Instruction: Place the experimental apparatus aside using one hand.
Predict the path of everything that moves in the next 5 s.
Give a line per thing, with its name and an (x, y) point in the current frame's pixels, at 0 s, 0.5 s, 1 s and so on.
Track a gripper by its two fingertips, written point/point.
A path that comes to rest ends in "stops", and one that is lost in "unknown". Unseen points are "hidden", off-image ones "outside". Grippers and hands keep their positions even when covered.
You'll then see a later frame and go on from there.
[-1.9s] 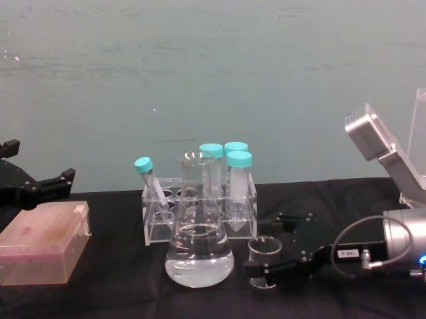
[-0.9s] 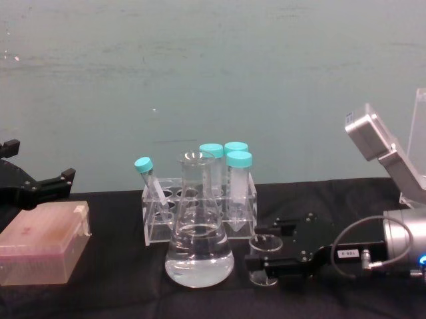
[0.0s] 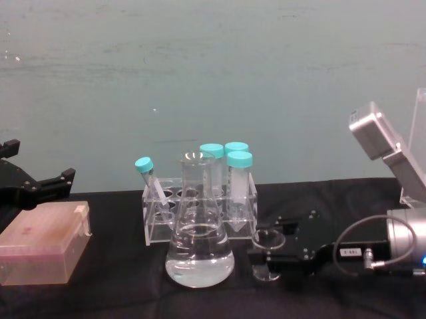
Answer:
small glass beaker: (268, 255) (273, 229) (292, 199) (313, 186) (327, 182) (338, 180) (351, 178) (361, 180) (370, 183) (371, 188) (370, 192)
robot's right gripper: (250, 253)/(257, 231) (254, 226)/(264, 205) (272, 195)/(287, 177) (295, 179)/(313, 165) (311, 174)/(332, 165) (320, 172)/(343, 162) (335, 171)/(359, 162) (348, 168)/(372, 161) (353, 174)/(377, 166) (354, 181)/(377, 174) (354, 182)/(377, 175)

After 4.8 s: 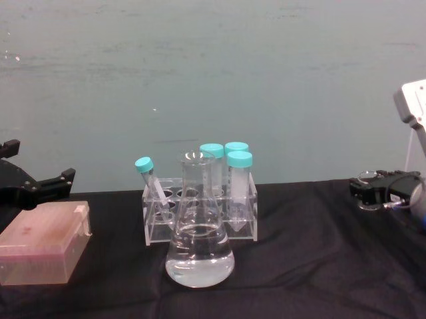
robot's right gripper: (353, 182)/(377, 175) (354, 183)/(377, 175) (353, 183)/(378, 175) (345, 186)/(388, 173) (341, 176)/(385, 159) (330, 152)/(373, 132) (305, 148)/(345, 124) (287, 164)/(320, 140) (265, 185)/(292, 159) (247, 190)/(271, 160) (229, 187)/(250, 155)

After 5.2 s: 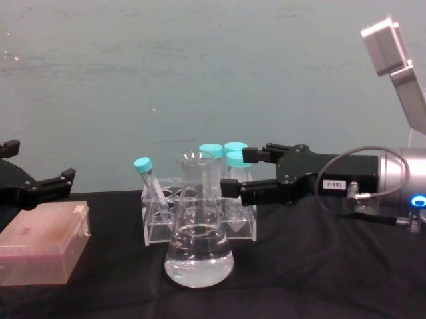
robot's right gripper: (223, 186)/(244, 155) (214, 187)/(234, 159) (206, 190)/(225, 161) (200, 185)/(219, 157) (193, 189)/(212, 161) (187, 187)/(206, 159) (181, 190)/(198, 162) (181, 192)/(199, 165) (181, 191)/(199, 164) (181, 191)/(199, 165) (184, 186)/(195, 170)

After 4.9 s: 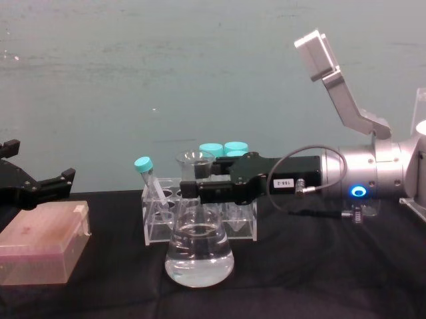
conical flask with clear liquid: (198, 227) (199, 225) (201, 224) (205, 220) (219, 211) (242, 206) (264, 202) (290, 197) (319, 191) (345, 187) (364, 185)
robot's right gripper: (183, 187)/(196, 168) (186, 184)/(194, 171) (186, 184)/(194, 170) (191, 178)/(200, 164) (206, 169)/(216, 156) (230, 164)/(241, 151) (250, 161)/(262, 149) (280, 158)/(294, 147) (308, 149)/(323, 140) (333, 149)/(350, 141) (354, 144)/(372, 136)

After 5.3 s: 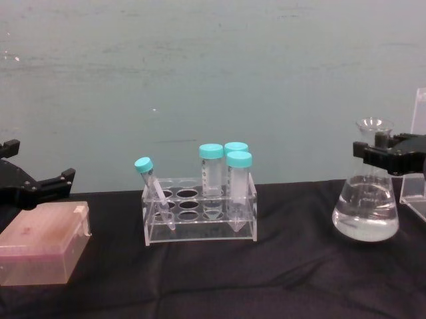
conical flask with clear liquid: (368, 187) (371, 189) (378, 190) (384, 193) (382, 195) (382, 196) stops
robot's right gripper: (357, 148)/(375, 140) (360, 151)/(378, 143) (370, 152)/(388, 145) (373, 154)/(392, 146) (372, 156)/(390, 150) (372, 156)/(390, 150) (371, 156)/(391, 149) (363, 160)/(399, 146) (361, 161)/(401, 146) (364, 159)/(405, 143) (372, 134)/(415, 117)

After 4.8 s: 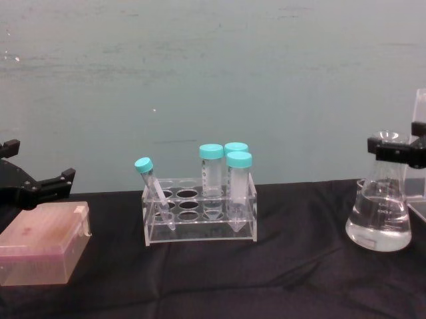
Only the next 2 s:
robot's right gripper: (370, 146)/(412, 130) (368, 119)/(411, 100) (335, 120)/(372, 96) (335, 149)/(368, 122) (335, 148)/(369, 121)

